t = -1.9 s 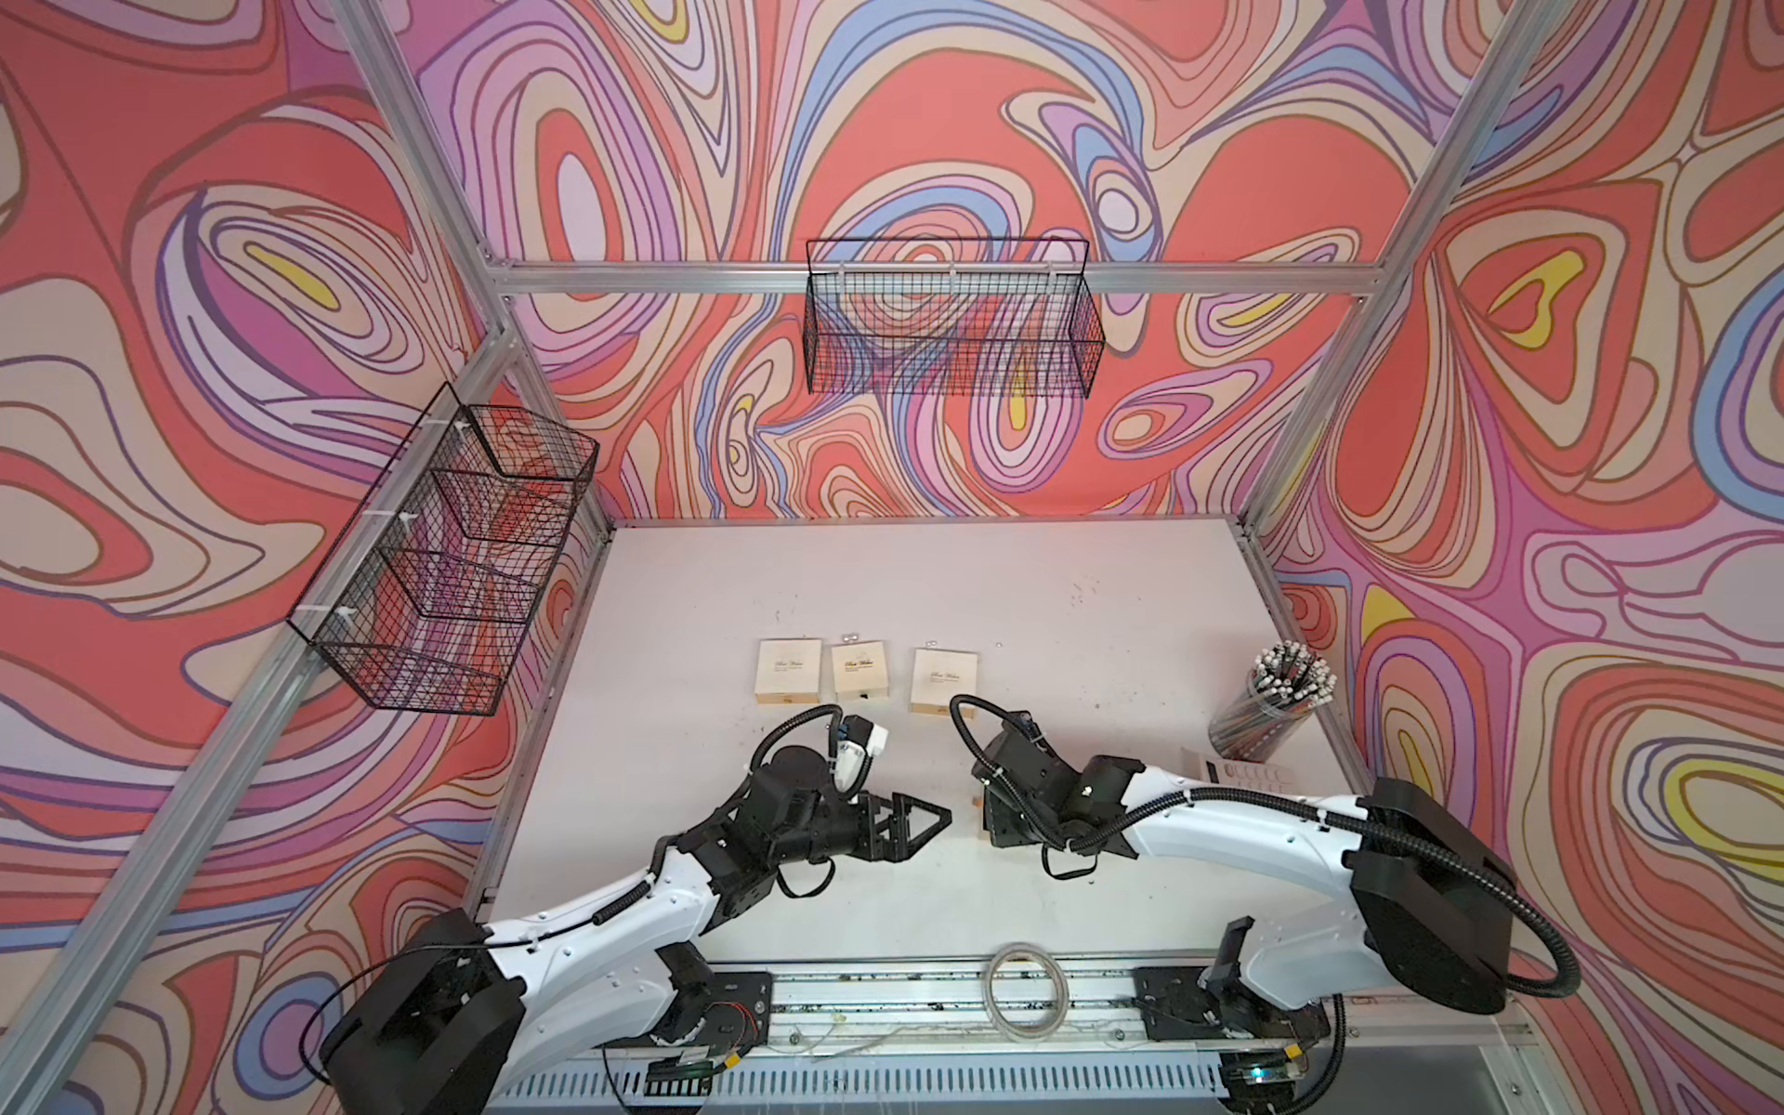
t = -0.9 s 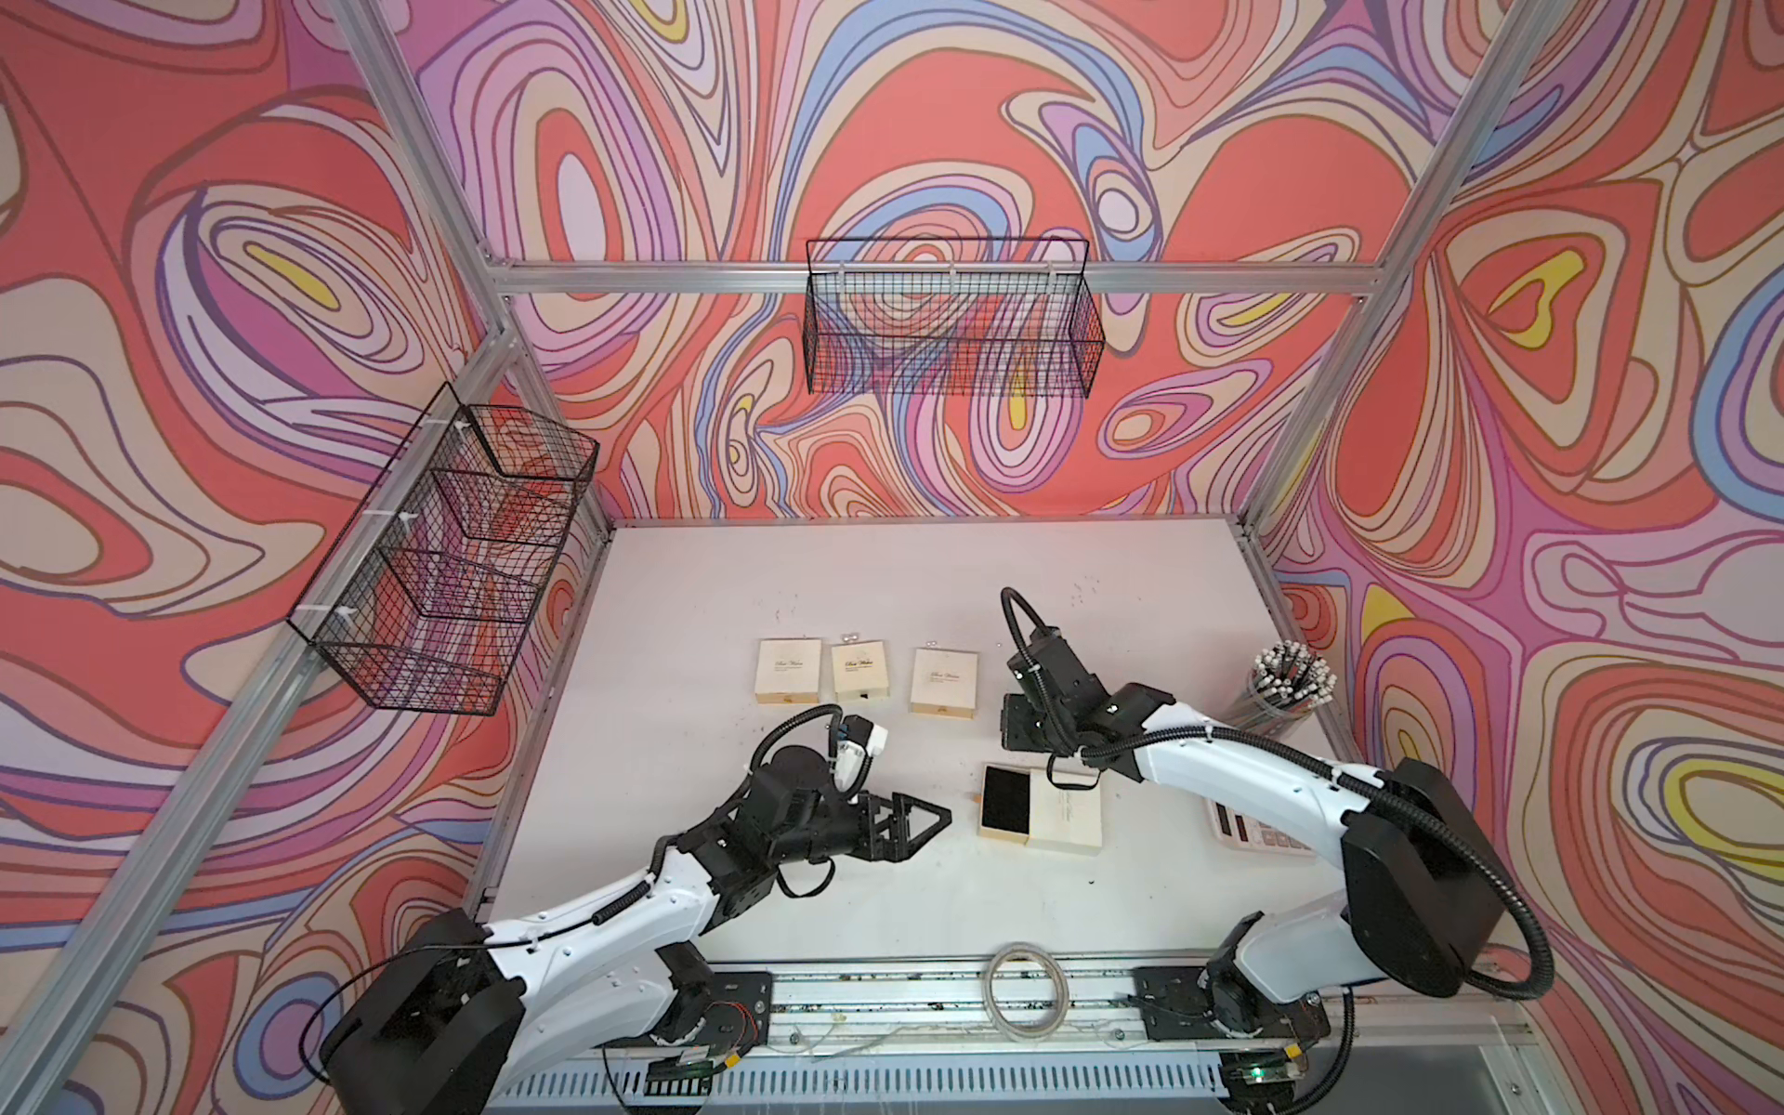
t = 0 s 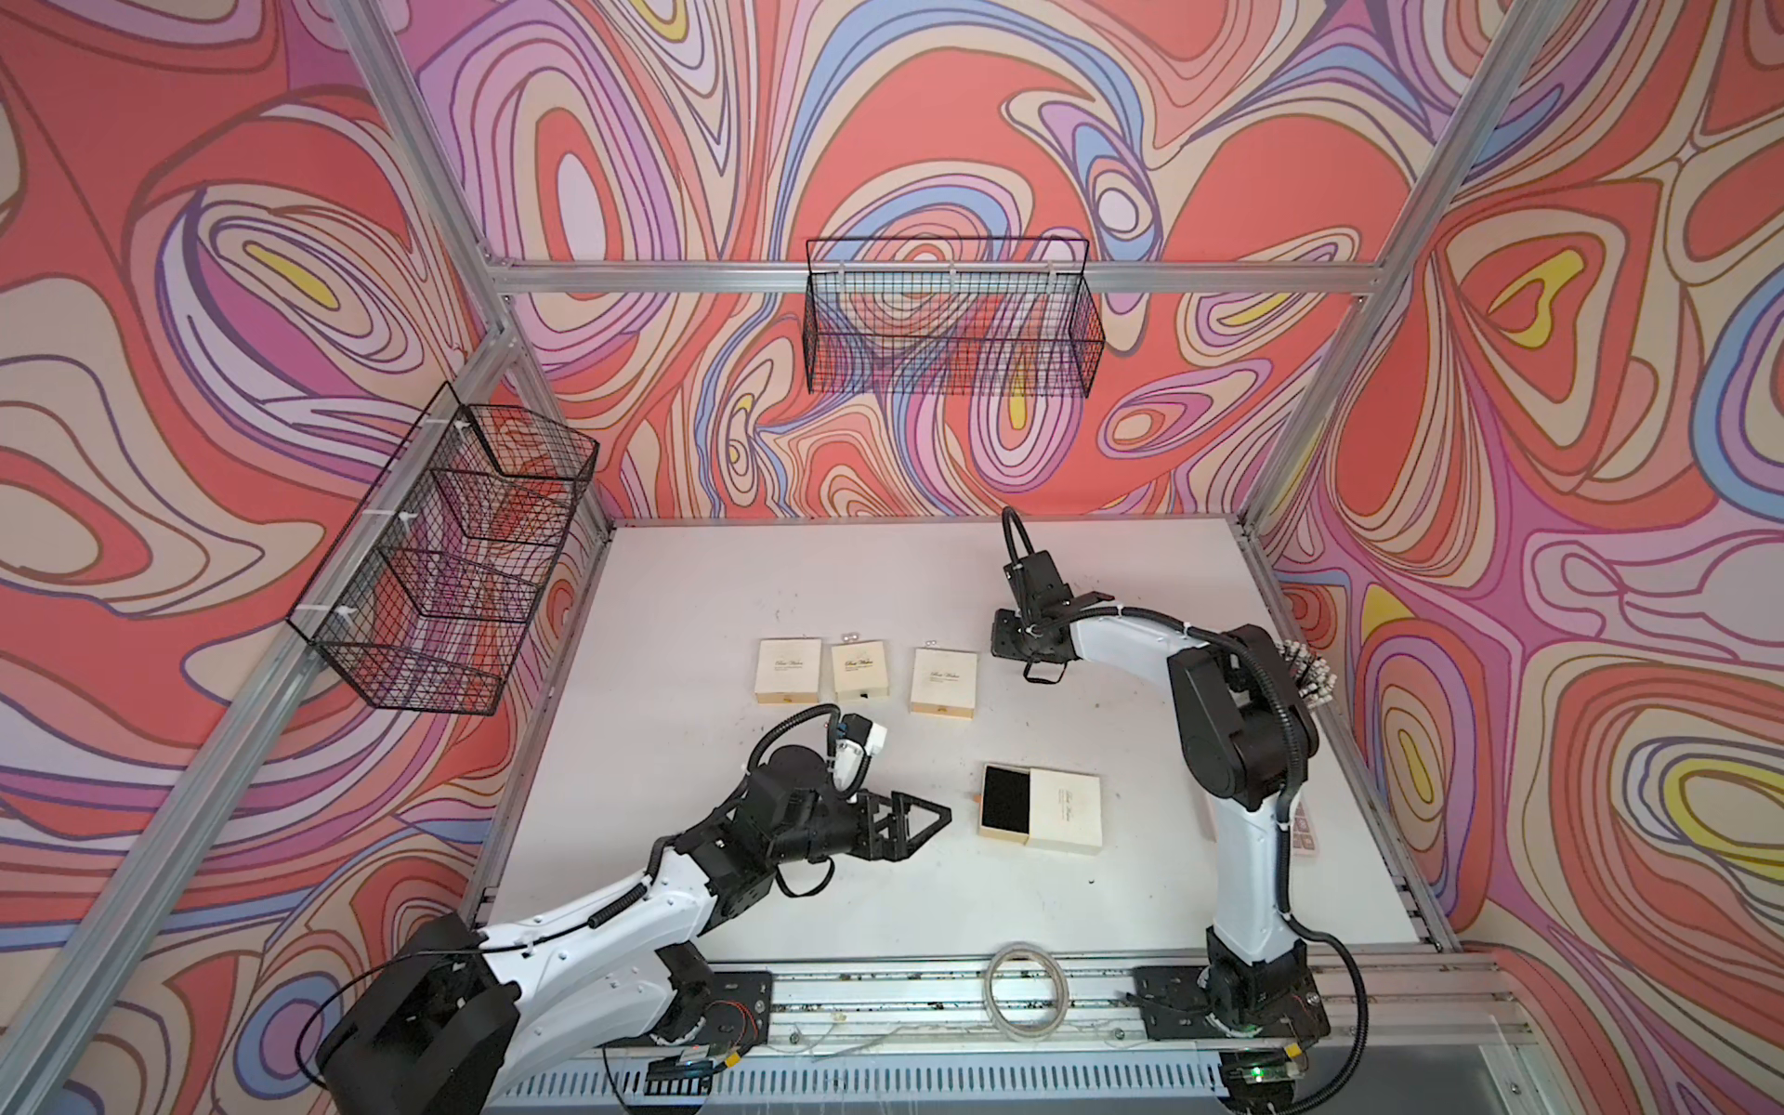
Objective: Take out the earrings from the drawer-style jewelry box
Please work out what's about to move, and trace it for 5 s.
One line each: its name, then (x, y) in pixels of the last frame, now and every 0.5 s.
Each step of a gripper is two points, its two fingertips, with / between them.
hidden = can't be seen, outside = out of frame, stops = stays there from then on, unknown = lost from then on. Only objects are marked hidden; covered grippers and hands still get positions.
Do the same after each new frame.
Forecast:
left gripper: (953, 814)/(948, 822) (953, 814)/(948, 822) (953, 814)/(948, 822) (953, 814)/(948, 822) (951, 815)/(945, 823) (946, 815)/(940, 823) (957, 814)/(952, 824) (970, 814)/(967, 825) (992, 816)/(989, 825) (1020, 817)/(1017, 825) (1035, 819)/(1032, 827)
right gripper: (998, 649)/(1003, 652) (995, 638)/(1001, 641) (997, 638)/(1002, 641) (998, 638)/(1003, 641) (998, 637)/(1003, 640) (1004, 615)/(1010, 620) (1032, 675)/(1044, 691) (1062, 753)/(1081, 780) (1050, 771)/(1077, 799) (1044, 766)/(1072, 796) (1038, 757)/(1066, 786)

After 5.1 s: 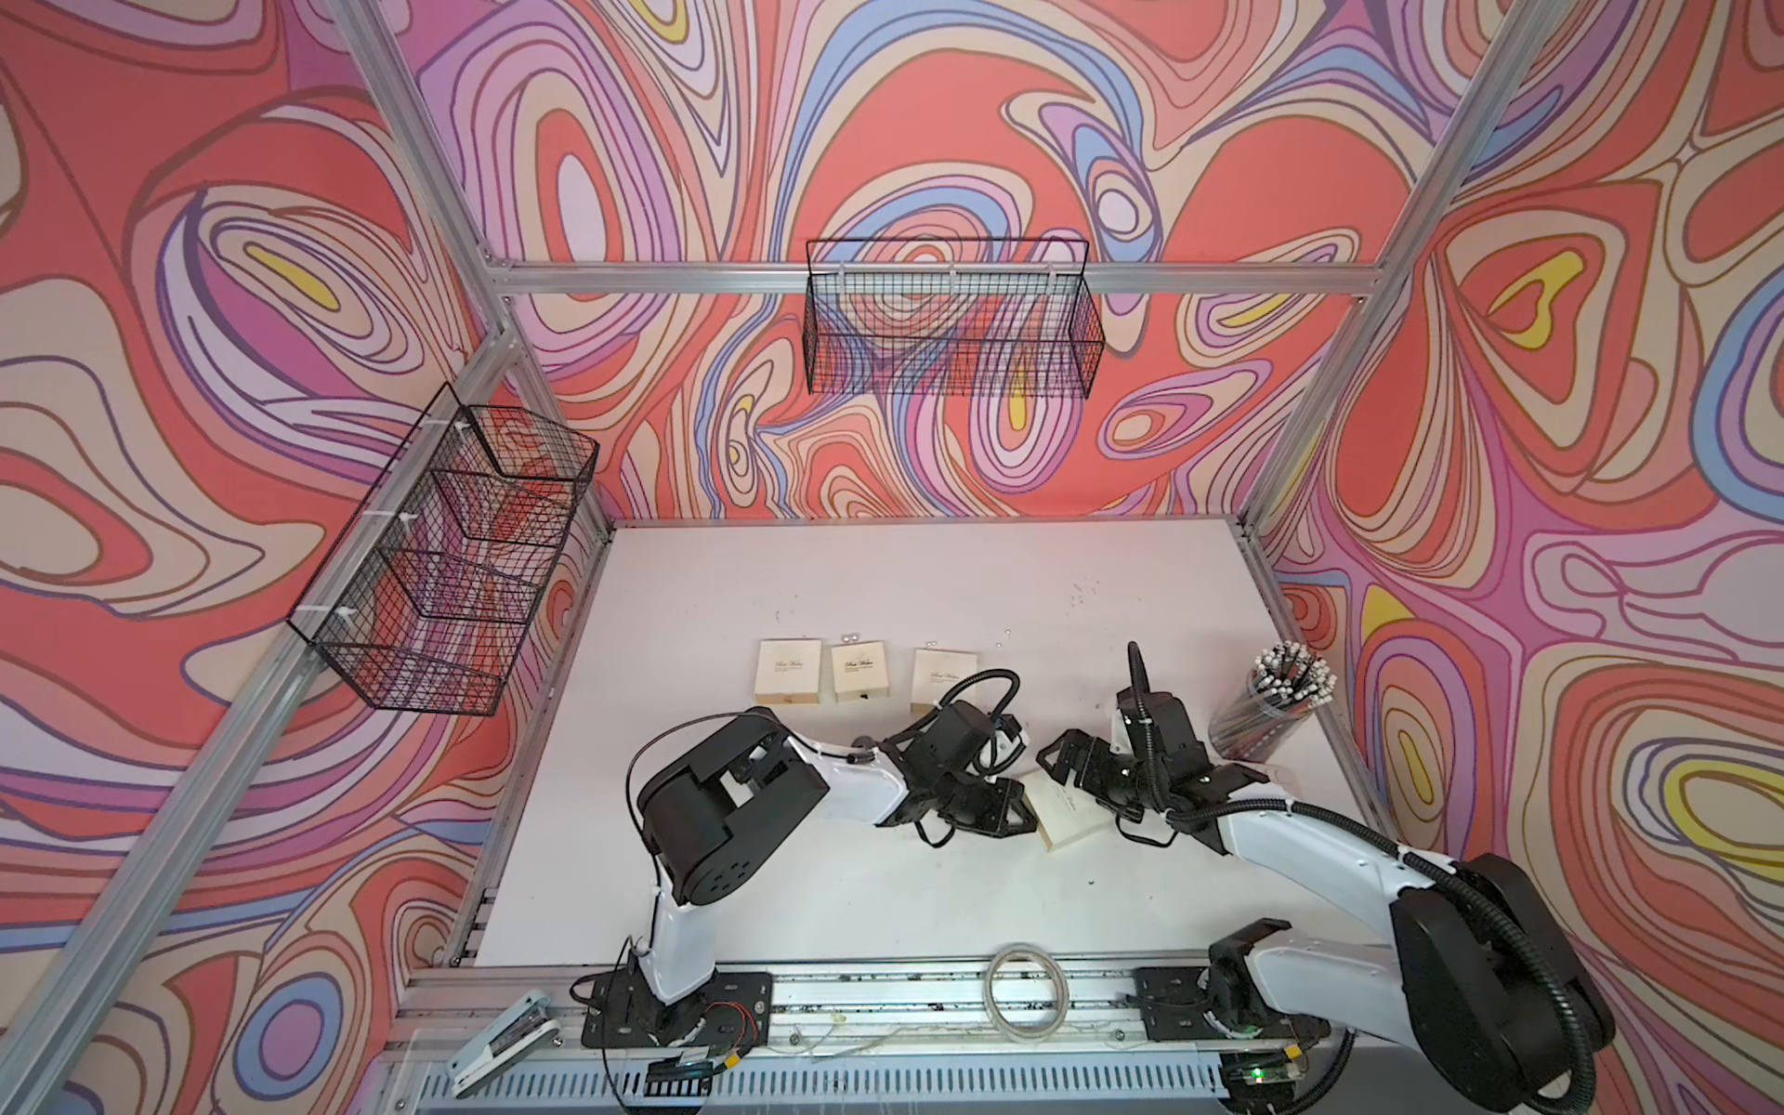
cream drawer-style jewelry box: (1068, 806) (1065, 800) (1062, 797) (1043, 780) (1020, 754) (1018, 748) (1021, 749) stops
left gripper: (1037, 820)/(1034, 828) (1009, 817)/(1003, 825) (984, 786)/(976, 800) (970, 783)/(964, 794) (962, 788)/(957, 799) (950, 796)/(945, 807) (945, 796)/(940, 807) (942, 794)/(937, 805) (939, 792)/(934, 803) (942, 806)/(937, 817) (948, 808)/(942, 820)
right gripper: (1037, 755)/(1065, 783) (1076, 730)/(1098, 764) (1043, 797)/(1062, 825) (1017, 761)/(1029, 789) (994, 730)/(996, 760) (1002, 726)/(1002, 756) (992, 727)/(993, 758) (978, 730)/(980, 761) (964, 733)/(967, 764) (973, 714)/(973, 744) (995, 728)/(995, 758)

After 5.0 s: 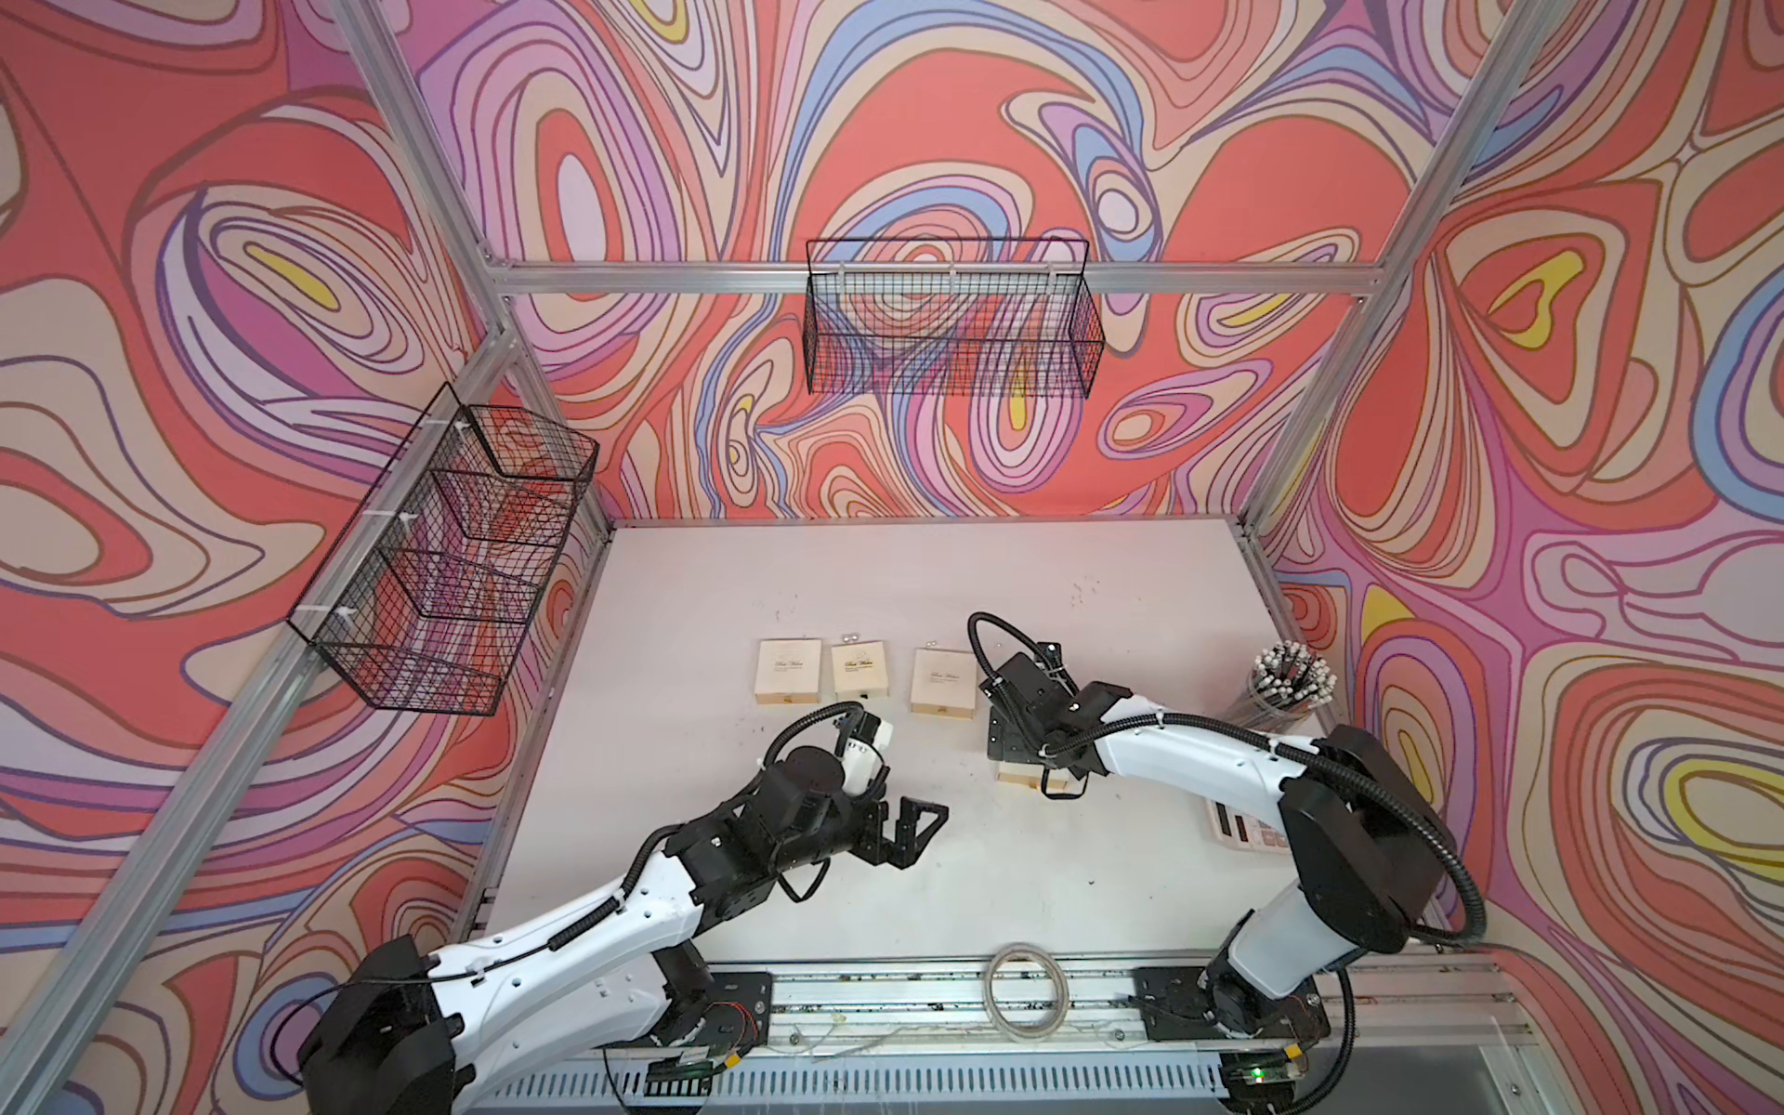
cream drawer-style jewelry box: (1034, 750) (1034, 745) (1034, 733) (1032, 710) (1028, 686) (1028, 682) (1034, 695) stops
left gripper: (948, 808)/(942, 820) (948, 808)/(942, 820) (948, 808)/(942, 820) (948, 808)/(942, 820) (948, 808)/(942, 820) (950, 808)/(944, 820) (967, 785)/(963, 796) (1007, 744)/(1004, 755) (1031, 721)/(1029, 735) (1040, 714)/(1037, 730) (1045, 708)/(1043, 725)
right gripper: (995, 728)/(995, 758) (993, 724)/(993, 755) (992, 712)/(992, 743) (992, 687)/(992, 718) (989, 661)/(989, 691) (991, 655)/(991, 688) (1002, 667)/(999, 699) (1009, 673)/(1003, 704) (1013, 669)/(1008, 700) (1020, 663)/(1015, 697) (1023, 658)/(1023, 691)

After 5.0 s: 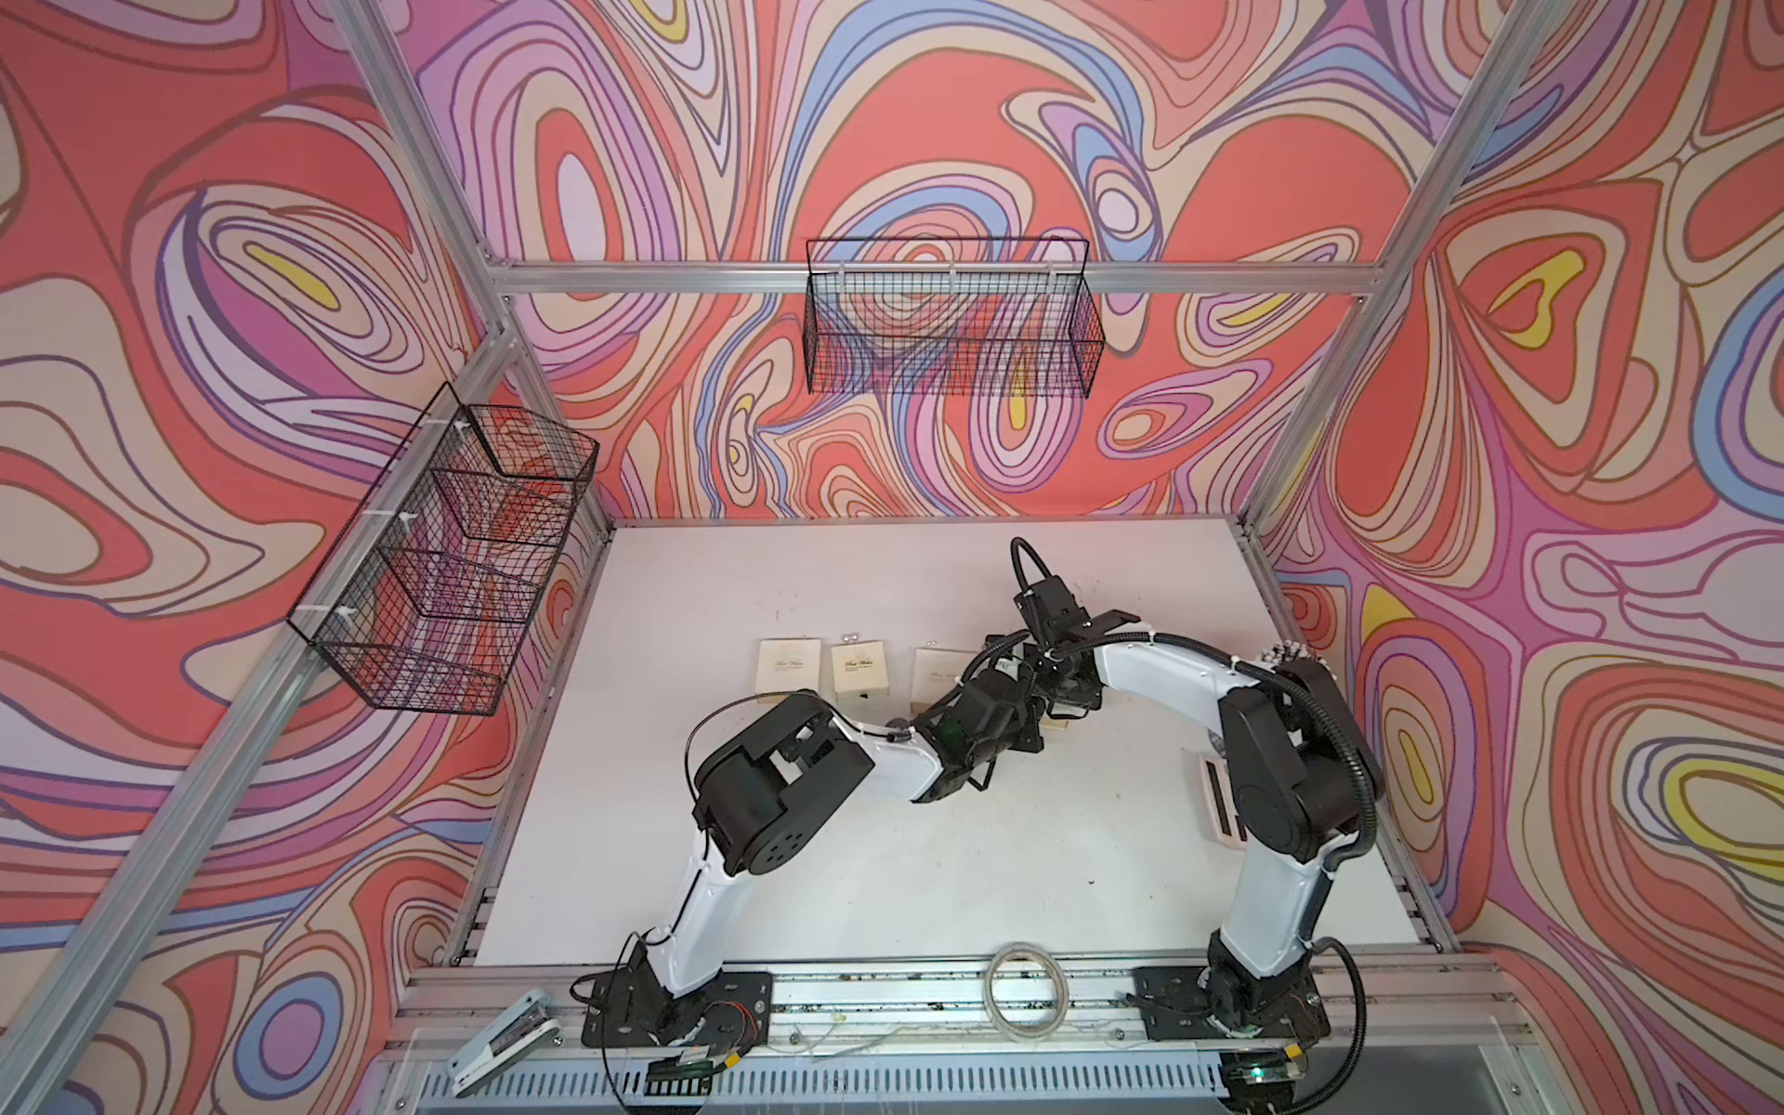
left gripper: (1045, 708)/(1043, 725) (1048, 705)/(1045, 722) (1056, 707)/(1051, 724) (1063, 710)/(1057, 725) (1070, 711)/(1065, 725) (1073, 708)/(1068, 722) (1076, 725)/(1070, 736) (1004, 731)/(1001, 742) (972, 731)/(969, 741) (949, 732)/(946, 741) (921, 734)/(918, 745)
right gripper: (1023, 658)/(1023, 691) (1026, 655)/(1029, 689) (1034, 663)/(1039, 696) (1037, 668)/(1043, 701) (1037, 669)/(1043, 702) (1043, 663)/(1048, 697) (1073, 608)/(1059, 647) (1049, 647)/(1031, 685) (1028, 645)/(1008, 680) (1020, 665)/(1009, 700) (1017, 719)/(1015, 752)

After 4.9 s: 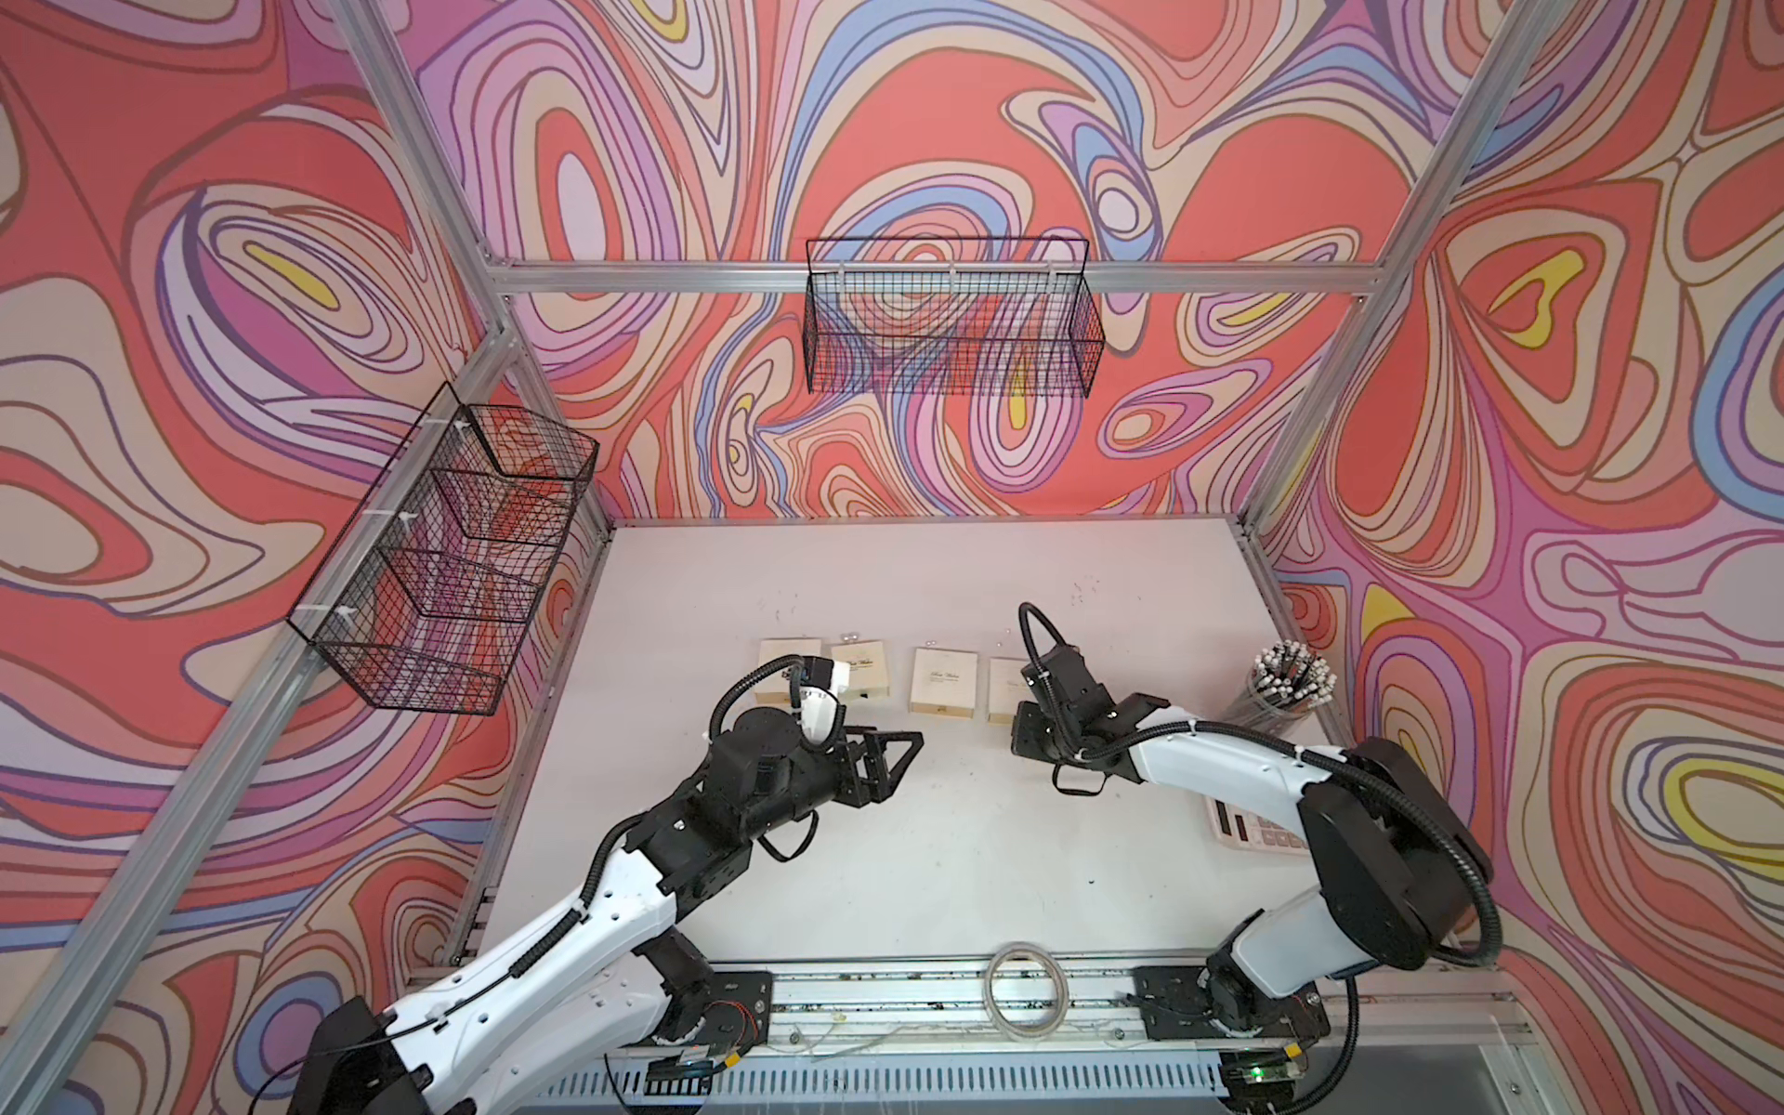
left gripper: (923, 733)/(920, 744) (917, 736)/(914, 747) (917, 736)/(914, 747) (877, 711)/(881, 738) (734, 698)/(754, 730) (615, 730)/(668, 721) (629, 710)/(725, 684) (645, 690)/(744, 670) stops
right gripper: (1020, 719)/(1017, 753) (1008, 717)/(1005, 748) (1005, 706)/(999, 737) (1018, 667)/(1007, 701) (1071, 610)/(1055, 649) (1117, 615)/(1101, 656) (1106, 645)/(1099, 689) (1098, 647)/(1096, 695) (1110, 646)/(1104, 695) stops

